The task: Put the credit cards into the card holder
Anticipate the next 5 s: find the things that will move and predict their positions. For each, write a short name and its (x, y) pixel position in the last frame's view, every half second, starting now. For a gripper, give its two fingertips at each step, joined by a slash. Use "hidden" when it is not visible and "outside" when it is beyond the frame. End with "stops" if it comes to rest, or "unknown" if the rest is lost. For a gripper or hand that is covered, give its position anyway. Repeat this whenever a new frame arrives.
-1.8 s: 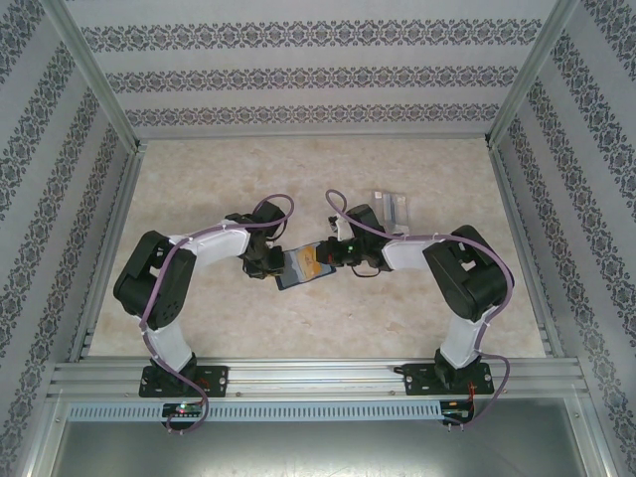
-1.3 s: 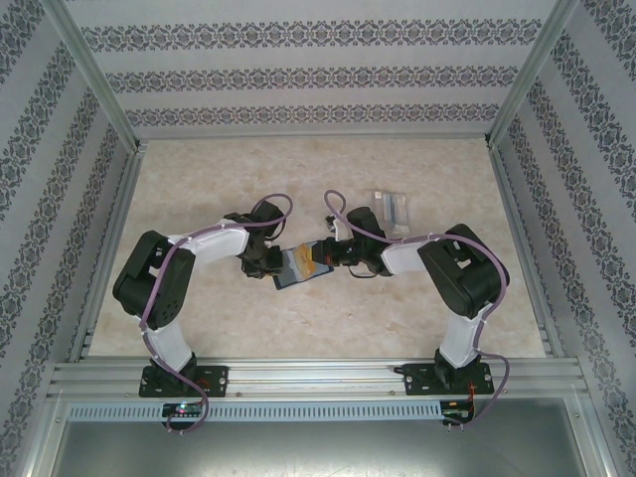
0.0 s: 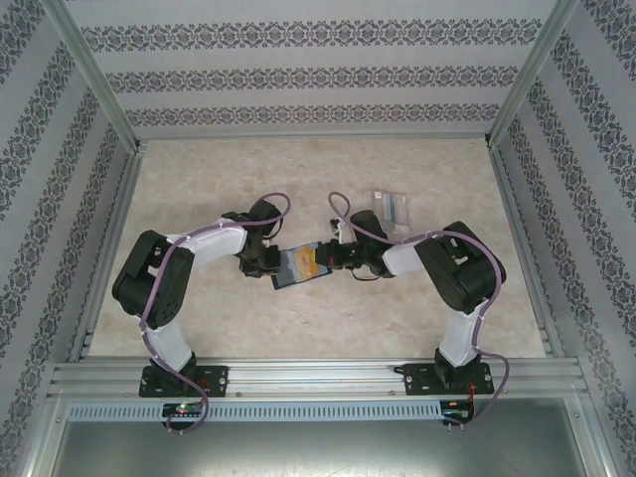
orange credit card: (307, 263) (304, 261) (303, 260) (301, 263) (299, 263) (297, 262) (295, 258) (296, 260) (296, 261) stops
robot's right gripper: (312, 258)/(312, 258) (308, 254)/(308, 254) (307, 254)/(307, 254) (305, 260)/(305, 260) (303, 258)/(303, 258) (302, 257)/(302, 257) (298, 252)/(298, 252) (299, 252)/(299, 252) (301, 257)/(301, 257) (295, 261)/(295, 262) (296, 265)/(296, 265)

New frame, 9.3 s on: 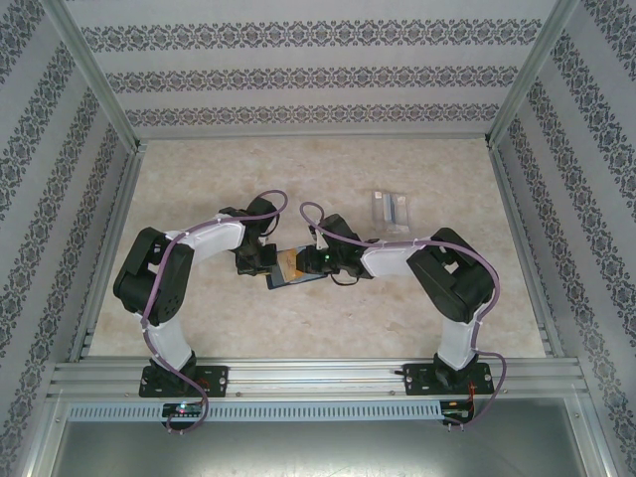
orange credit card: (289, 265) (285, 266) (282, 267) (279, 268) stops
robot's left gripper: (266, 273)/(266, 273) (266, 273)/(266, 273) (266, 273)/(267, 273) (258, 269)/(263, 268) (238, 253)/(253, 251) (222, 260)/(257, 255) (230, 267)/(264, 260) (230, 267)/(262, 256) (231, 276)/(261, 263) stops
robot's right gripper: (298, 264)/(302, 265) (295, 266)/(295, 266) (290, 270)/(291, 270) (299, 258)/(305, 258) (359, 214)/(376, 213) (379, 205)/(403, 202) (378, 208)/(401, 205) (294, 265)/(316, 260) (291, 274)/(313, 272) (296, 274)/(317, 273) (297, 274)/(316, 272)

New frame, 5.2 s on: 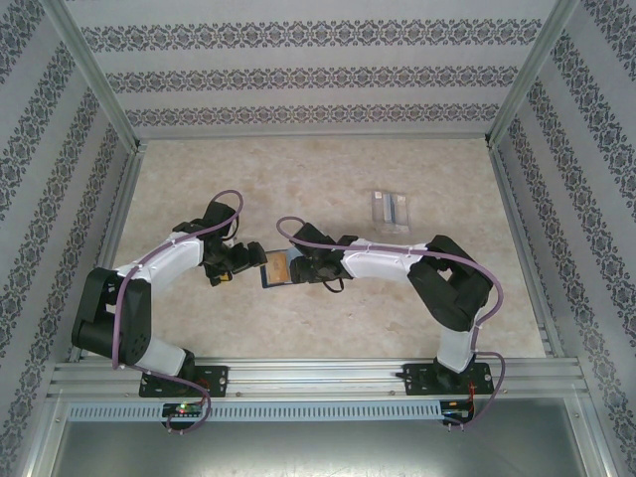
dark blue card holder: (290, 266) (288, 266) (283, 264) (278, 262) (275, 260) (273, 258) (271, 256) (269, 253) (266, 249) (264, 247) (259, 242)
orange credit card: (276, 267) (275, 266) (270, 263) (265, 260) (262, 257) (260, 255) (258, 251) (256, 248) (254, 243) (252, 240) (248, 235)
robot's left gripper: (231, 277)/(261, 264) (231, 277)/(261, 264) (231, 277)/(261, 264) (232, 278)/(261, 265) (235, 278)/(264, 265) (234, 276)/(262, 262) (236, 273)/(263, 258) (234, 271)/(260, 255) (232, 269)/(256, 252) (229, 266)/(252, 248) (227, 265)/(248, 246)
robot's right gripper: (299, 273)/(317, 272) (299, 274)/(313, 272) (297, 271)/(306, 270) (292, 269)/(299, 269) (285, 270)/(296, 270) (280, 266)/(291, 266) (274, 262)/(287, 264) (270, 261)/(283, 263) (264, 255)/(276, 258) (259, 251)/(271, 253) (254, 246)/(267, 249)

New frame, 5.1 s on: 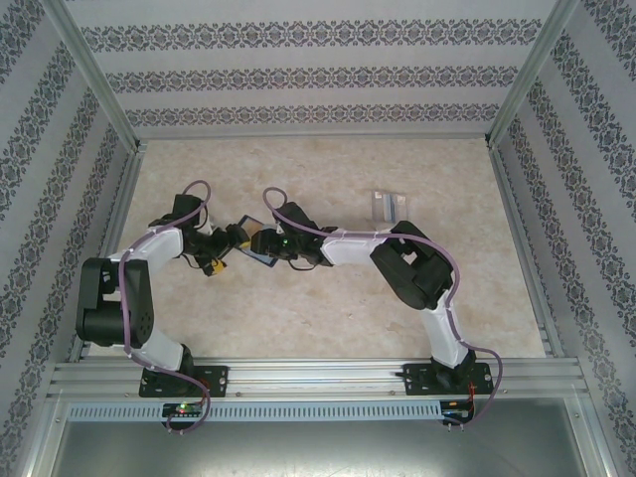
dark blue card holder: (258, 241) (254, 235) (252, 235) (252, 235) (252, 235) (293, 255) (313, 265) (309, 265) stops
orange credit card: (247, 234) (243, 227) (242, 227) (242, 227) (242, 227) (281, 248) (300, 259) stops
robot's left gripper: (227, 264)/(248, 244) (223, 255)/(244, 235) (220, 247)/(239, 226) (213, 226)/(234, 209) (227, 220)/(247, 206) (276, 244)/(294, 229) (292, 266)/(310, 249) (267, 248)/(289, 234) (272, 257)/(291, 244) (274, 257)/(293, 244) (277, 257)/(294, 244)
robot's right gripper: (254, 245)/(267, 248) (249, 236)/(262, 239) (244, 227)/(257, 230) (272, 225)/(286, 228) (286, 232)/(300, 235) (304, 233)/(319, 236) (323, 251)/(343, 259) (312, 263)/(328, 271) (310, 263)/(326, 271) (309, 267)/(326, 275) (303, 263)/(319, 270)

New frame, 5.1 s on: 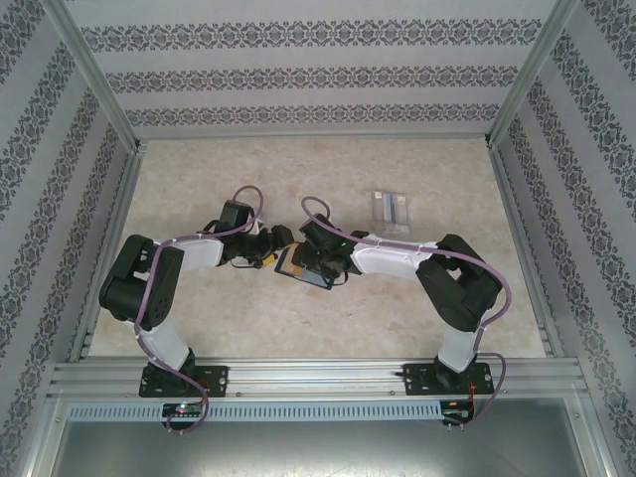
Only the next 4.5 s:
robot's left gripper: (278, 256)/(295, 243) (279, 256)/(295, 242) (281, 255)/(296, 241) (281, 255)/(296, 241) (281, 255)/(296, 241) (281, 255)/(296, 241) (281, 255)/(296, 241) (281, 255)/(296, 241) (278, 254)/(293, 238) (244, 250)/(257, 230)
robot's right gripper: (299, 260)/(315, 267) (294, 254)/(309, 261) (305, 260)/(321, 268) (309, 265)/(325, 274) (311, 270)/(328, 279) (312, 270)/(328, 278) (313, 271)/(326, 277) (304, 261)/(317, 267) (297, 258)/(310, 264) (279, 255)/(294, 259)

